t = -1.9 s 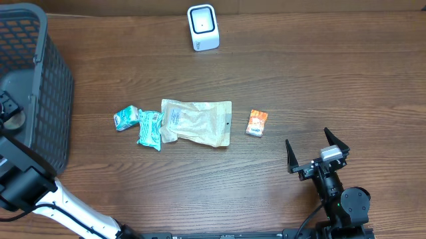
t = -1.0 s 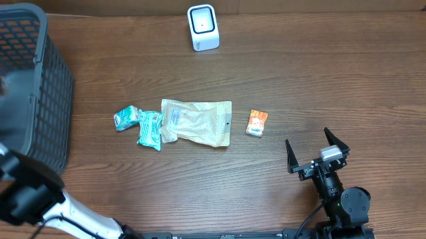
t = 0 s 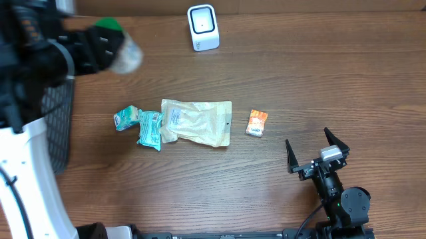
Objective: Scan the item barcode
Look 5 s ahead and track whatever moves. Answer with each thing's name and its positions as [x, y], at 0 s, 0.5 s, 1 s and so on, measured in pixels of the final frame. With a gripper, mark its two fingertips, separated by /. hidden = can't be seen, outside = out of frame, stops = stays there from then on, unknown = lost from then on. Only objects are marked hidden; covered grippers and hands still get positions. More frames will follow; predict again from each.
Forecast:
small jar with green lid: [120, 46] [178, 70] [215, 82] [241, 89] [245, 95] [245, 98] stops
robot's left gripper: [106, 43]/[125, 40] [167, 63]/[184, 64] [208, 72]/[223, 75] [240, 86]/[253, 90] [241, 87]/[255, 90] [234, 96]/[262, 104] [199, 64]/[232, 68] [103, 56]/[144, 49] [75, 59]/[116, 47] stops
robot's right gripper: [285, 144]/[321, 131] [285, 144]/[321, 131] [285, 144]/[321, 131] [285, 144]/[321, 131] [285, 144]/[321, 131] [285, 144]/[321, 131] [285, 144]/[321, 131] [285, 144]/[321, 131] [273, 153]/[302, 137] [277, 146]/[307, 129] [262, 131]/[286, 123]

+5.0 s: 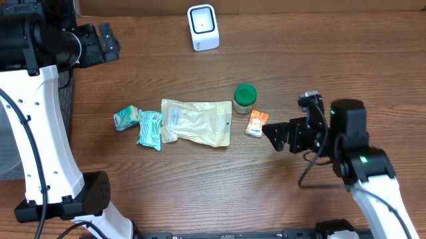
orange tissue packet: [257, 123] [257, 123] [257, 123] [254, 123] [254, 123] [253, 123] [253, 123] [260, 133] [278, 136] [270, 137] [261, 138]
robot's right gripper: [262, 131]/[286, 123] [264, 128]/[274, 132] [265, 126]/[273, 130] [260, 126]/[268, 131] [258, 124]/[267, 129] [252, 123]/[262, 129] [252, 127]/[257, 131] [264, 139]/[264, 139] [284, 139]/[284, 139] [282, 151]/[285, 151] [240, 141]/[251, 140]

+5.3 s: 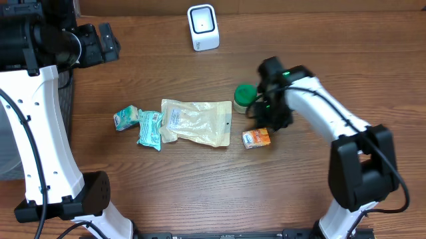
orange tissue packet: [256, 138] [248, 137] [239, 137] stops
robot's right gripper: [256, 127]/[268, 126] [275, 136]/[279, 137] [246, 144]/[250, 143] [247, 127]/[257, 126] [242, 128]/[253, 125] [239, 133]/[249, 128] [240, 142]/[248, 139] [240, 138]/[247, 136] [239, 121]/[249, 118] [239, 128]/[246, 126] [243, 134]/[246, 133]

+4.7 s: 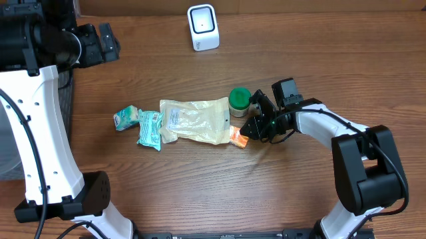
orange tissue packet: [238, 137] [237, 137] [237, 138] [241, 129] [246, 105] [247, 91] [237, 95] [218, 87] [212, 51] [206, 15] hidden
robot's right gripper: [241, 132]/[247, 130] [241, 137]/[249, 136] [243, 139]/[247, 139] [252, 139]/[252, 139] [257, 109]/[257, 109] [258, 102]/[258, 102] [243, 122]/[243, 122] [235, 59]/[235, 59] [225, 6]/[225, 6] [213, 20]/[213, 20] [212, 20]/[212, 20]

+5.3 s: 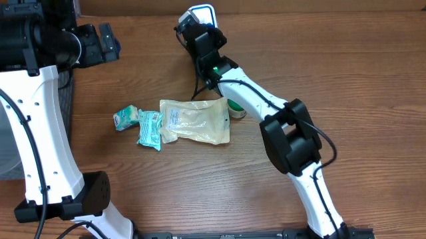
orange tissue packet: hidden [270, 11] [359, 61] [348, 93] [346, 97] [346, 97] [345, 96] [348, 103] hidden [348, 103] [348, 103]
robot's right gripper: [207, 28]/[207, 28] [288, 35]/[288, 35] [364, 75]/[364, 75] [352, 103]/[352, 103] [351, 105]/[351, 105] [352, 102]/[352, 102] [349, 100]/[351, 103] [335, 76]/[351, 91] [245, 86]/[275, 87] [229, 101]/[257, 94] [225, 98]/[252, 88]

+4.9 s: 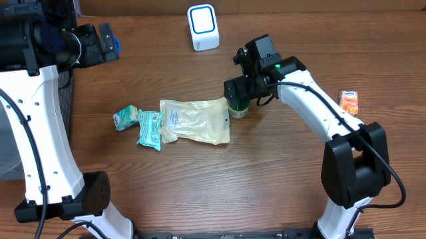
small jar with green lid: [238, 104] [239, 103] [240, 103] [242, 103] [242, 102] [244, 103] [247, 106] [247, 106] [243, 103] [239, 101] [236, 99]
robot's right gripper: [226, 97]/[252, 87] [227, 104]/[247, 96] [232, 104]/[252, 97] [231, 107]/[252, 98] [231, 104]/[251, 95] [237, 102]/[257, 104] [230, 98]/[259, 96] [236, 111]/[255, 99] [236, 104]/[255, 103] [236, 93]/[248, 107] [232, 85]/[256, 105]

